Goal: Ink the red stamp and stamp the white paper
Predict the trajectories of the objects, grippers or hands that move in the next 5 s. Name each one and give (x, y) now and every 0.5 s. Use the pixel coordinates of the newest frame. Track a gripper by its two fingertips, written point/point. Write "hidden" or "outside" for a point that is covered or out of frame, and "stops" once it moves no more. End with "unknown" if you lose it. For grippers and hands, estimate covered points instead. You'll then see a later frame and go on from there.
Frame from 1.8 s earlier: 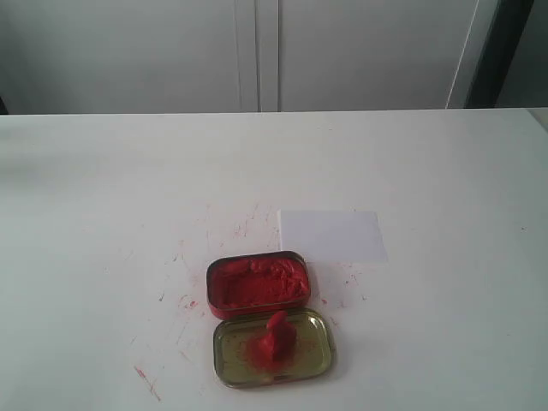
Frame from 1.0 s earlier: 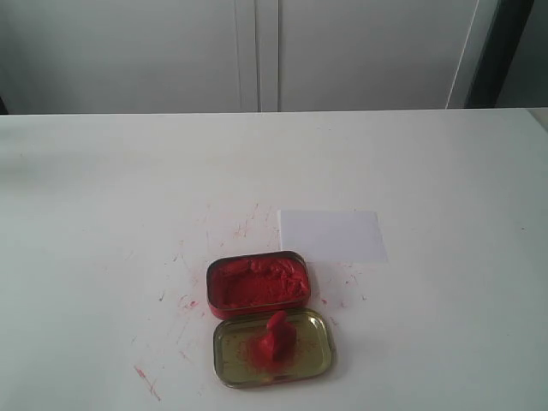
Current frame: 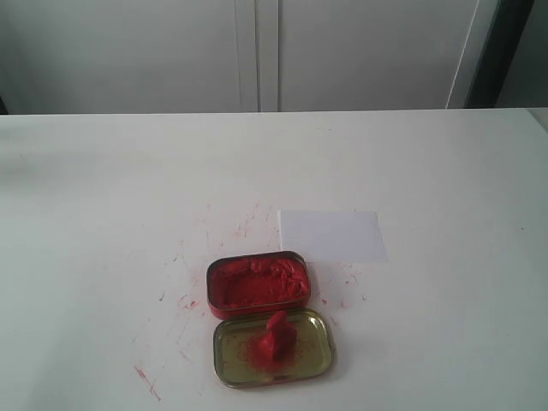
robot's left gripper: outside outside outside outside outside (81, 254)/(85, 254) (199, 273)/(202, 274) (267, 301)/(270, 303) (273, 290)/(301, 307) (267, 320)/(295, 338) (275, 327)/(289, 335)

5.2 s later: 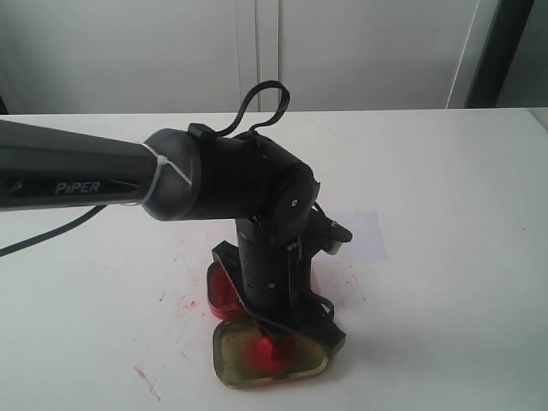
red stamp: (277, 337) (288, 287) (264, 249) (249, 249) (251, 264) (253, 275) (253, 275) (251, 276) (250, 265) (247, 270) (250, 274)
robot's left gripper: (276, 326)/(289, 335) (289, 280)/(302, 290) (258, 239)/(269, 249) (248, 253)/(254, 264) (257, 254)/(261, 265) (257, 271)/(261, 282) (256, 276)/(260, 287) (256, 273)/(260, 284) (256, 257)/(259, 269) (250, 261)/(255, 273) (251, 268)/(256, 280)

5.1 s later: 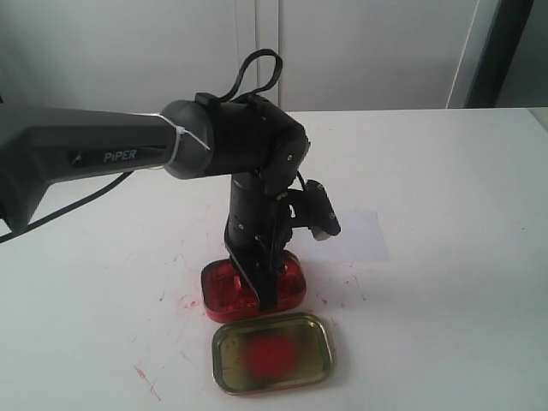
red stamp: (251, 275) (250, 274) (252, 267) (268, 235) (284, 203) (293, 200) (296, 215) (295, 222) stops
robot's left gripper: (253, 269)/(258, 281) (254, 264)/(258, 277) (251, 253)/(255, 266) (276, 211)/(281, 224) (289, 184)/(296, 194) (299, 196)/(308, 203) (295, 212)/(304, 219) (294, 223)/(303, 230) (293, 231)/(301, 238) (293, 231)/(302, 238) (292, 221)/(301, 228)

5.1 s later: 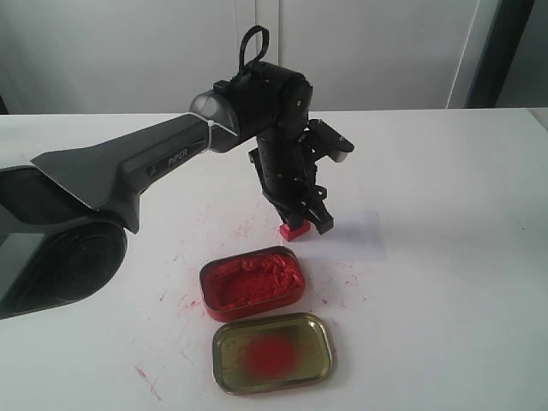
red stamp: (295, 222) (295, 204) (295, 206) (296, 178) (271, 177) (238, 202) (205, 227) (176, 241) (162, 266) (162, 281) (161, 282)
robot's left gripper: (293, 218)/(302, 225) (296, 199)/(305, 206) (294, 200)/(303, 207) (295, 176)/(305, 179) (268, 175)/(278, 177) (200, 206)/(211, 208) (195, 231)/(206, 231) (169, 232)/(178, 228) (157, 280)/(166, 276) (158, 287)/(167, 283) (157, 286)/(167, 281)

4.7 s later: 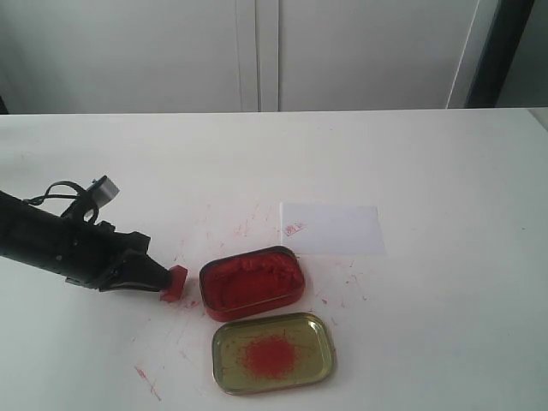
robot's left gripper: (158, 287)/(167, 282) (150, 288)/(170, 279) (142, 288)/(173, 277) (121, 262)/(156, 254) (133, 233)/(135, 233) (106, 228)/(109, 227) (62, 241)/(65, 241) (23, 221)/(26, 221) (18, 208)/(21, 209) (17, 208)/(21, 209) (6, 204)/(10, 205)

